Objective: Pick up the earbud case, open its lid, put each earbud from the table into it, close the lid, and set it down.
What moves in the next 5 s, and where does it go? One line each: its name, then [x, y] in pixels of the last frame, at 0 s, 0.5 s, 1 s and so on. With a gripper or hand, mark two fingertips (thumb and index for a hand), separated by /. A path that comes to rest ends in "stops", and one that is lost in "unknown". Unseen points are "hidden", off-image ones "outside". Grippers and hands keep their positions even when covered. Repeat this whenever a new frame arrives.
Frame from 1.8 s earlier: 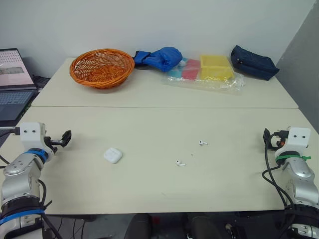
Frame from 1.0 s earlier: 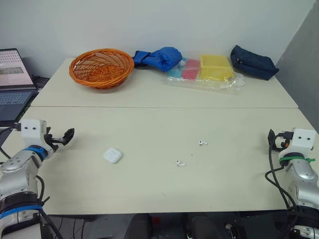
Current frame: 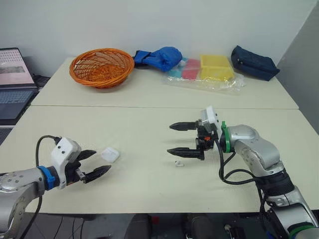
white earbud case: [110, 155] [111, 156] [126, 138] [141, 119] [156, 105] [162, 108] [162, 109] [165, 112] [167, 118] [168, 121] [165, 119]
left gripper: [111, 166]/[96, 152] [120, 165]/[107, 151] [133, 146]/[124, 131] [146, 128]/[140, 110] [158, 115]/[156, 94] [162, 118]/[163, 97] [163, 119]/[162, 98] [163, 121]/[161, 95] [161, 123]/[162, 99] [161, 124]/[163, 106] [160, 124]/[162, 111]
right gripper: [167, 150]/[169, 127] [165, 151]/[166, 127] [164, 139]/[168, 120] [162, 128]/[170, 113] [159, 118]/[169, 107] [152, 115]/[162, 107] [154, 115]/[160, 109] [158, 118]/[164, 112] [163, 124]/[167, 115] [164, 126]/[168, 117] [161, 125]/[165, 116]

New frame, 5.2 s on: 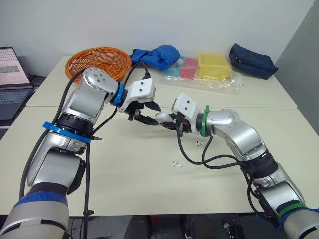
white earbud case: [164, 118] [163, 118] [164, 118] [166, 118] [166, 118] [165, 118] [173, 116] [180, 115] [181, 116] [174, 109] [162, 104]
left gripper: [159, 124]/[161, 111] [162, 125]/[164, 112] [163, 125]/[165, 112] [163, 122]/[165, 113] [164, 122]/[164, 113] [164, 122]/[162, 113] [173, 121]/[170, 114] [181, 121]/[176, 115] [182, 123]/[177, 116] [176, 116]/[171, 110] [165, 111]/[159, 107]
right gripper: [160, 124]/[164, 115] [160, 124]/[164, 115] [161, 123]/[164, 115] [162, 123]/[166, 114] [167, 124]/[173, 109] [172, 125]/[180, 105] [177, 122]/[186, 100] [182, 117]/[192, 95] [185, 111]/[196, 91] [185, 127]/[194, 106] [176, 160]/[182, 138]
human hand: outside [11, 94]/[21, 88] [11, 96]/[21, 91] [1, 94]/[9, 93] outside outside outside outside outside outside outside

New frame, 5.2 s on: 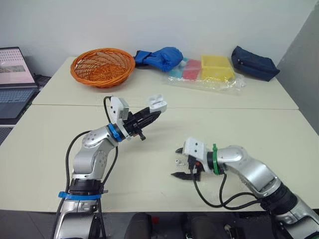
white earbud case: [158, 105] [159, 106] [161, 105] [161, 107] [161, 108] [162, 107] [162, 106] [161, 108] [161, 108] [166, 105] [173, 98]
white earbud: [179, 163] [181, 161] [224, 164] [266, 167] [275, 168] [276, 169] [276, 169] [275, 169] [274, 168] [222, 126] [174, 85]
left gripper: [161, 112]/[155, 108] [163, 114]/[156, 109] [164, 112]/[157, 108] [164, 114]/[157, 109] [165, 115]/[158, 111] [165, 114]/[158, 110] [165, 113]/[158, 109] [165, 115]/[158, 111] [165, 115]/[158, 111] [170, 112]/[163, 108] [177, 106]/[170, 102]
right gripper: [170, 174]/[175, 151] [176, 169]/[178, 156] [220, 167]/[220, 161] [261, 171]/[262, 165] [270, 172]/[271, 162] [273, 173]/[273, 160] [274, 174]/[274, 161] [271, 173]/[272, 162] [271, 171]/[271, 166] [219, 128]/[221, 123] [170, 86]/[175, 82]

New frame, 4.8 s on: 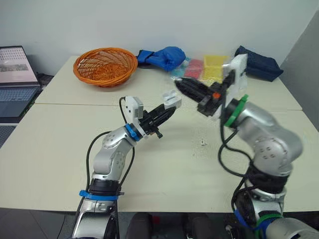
white earbud case: [172, 100] [175, 96] [176, 97] [176, 97] [175, 97] [170, 97] [168, 97] [168, 96] [168, 95] [169, 100] [168, 106]
white earbud: [178, 80] [168, 92] [169, 94] [170, 97] [169, 97] [166, 97] [164, 97] [164, 96] [164, 96] [165, 100] [164, 106]
white earbud: [203, 143] [202, 143] [202, 143] [202, 143] [202, 143] [202, 143] [203, 143] [203, 143] [203, 142] [232, 155] [261, 170]
left gripper: [176, 107]/[169, 103] [179, 104]/[172, 100] [180, 104]/[172, 100] [180, 105]/[172, 100] [178, 105]/[171, 101] [174, 105]/[166, 101] [172, 104]/[164, 100] [172, 103]/[164, 99] [172, 103]/[164, 99] [173, 108]/[165, 103] [172, 113]/[164, 109]
right gripper: [174, 82]/[179, 78] [164, 93]/[169, 88] [164, 94]/[171, 88] [164, 95]/[174, 89] [173, 104]/[182, 97] [193, 127]/[200, 118] [200, 139]/[205, 130] [199, 143]/[202, 135] [199, 144]/[200, 140] [228, 157]/[230, 152] [257, 173]/[259, 168]

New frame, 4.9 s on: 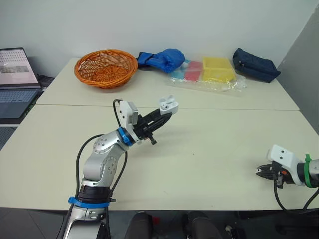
white earbud case: [168, 106] [168, 106] [170, 105] [170, 106] [170, 107] [169, 108] [176, 104] [180, 103] [181, 103] [182, 103] [186, 107]
white earbud: [164, 106] [164, 106] [166, 105] [166, 106] [166, 107] [165, 108] [172, 104] [176, 104] [177, 104] [178, 104] [182, 108]
white earbud: [260, 171] [267, 169] [269, 170] [267, 170] [266, 169] [264, 168] [202, 82] [187, 87] [187, 96] [187, 101] [191, 106]
left gripper: [172, 113]/[164, 109] [172, 113]/[164, 109] [174, 112]/[166, 108] [174, 113]/[166, 109] [174, 114]/[166, 110] [173, 115]/[165, 111] [180, 111]/[172, 106] [184, 111]/[176, 106] [185, 111]/[177, 106] [185, 111]/[177, 106] [189, 116]/[182, 110]
right gripper: [256, 173]/[257, 168] [263, 171]/[265, 166] [268, 177]/[271, 165] [265, 175]/[268, 165] [263, 173]/[265, 165] [261, 171]/[262, 166] [197, 83]/[203, 78] [183, 88]/[188, 83] [182, 96]/[188, 91] [186, 92]/[197, 83] [205, 90]/[210, 86]

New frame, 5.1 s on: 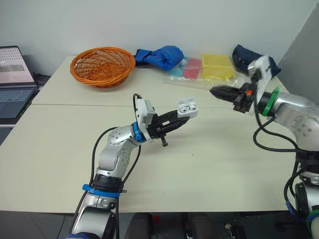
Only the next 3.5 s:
white earbud case: [187, 109] [190, 108] [185, 114] [179, 120] [174, 126] [168, 140] [168, 140] [171, 140]
left gripper: [190, 117]/[183, 111] [193, 117]/[186, 110] [187, 121]/[182, 116] [182, 125]/[177, 121] [176, 129]/[173, 126] [173, 141]/[170, 139] [157, 138]/[151, 130] [132, 134]/[121, 118]
right gripper: [209, 90]/[212, 87] [186, 96]/[189, 93] [192, 111]/[196, 101] [197, 126]/[203, 109] [203, 140]/[210, 117] [202, 154]/[207, 131] [204, 148]/[209, 125] [208, 145]/[214, 122]

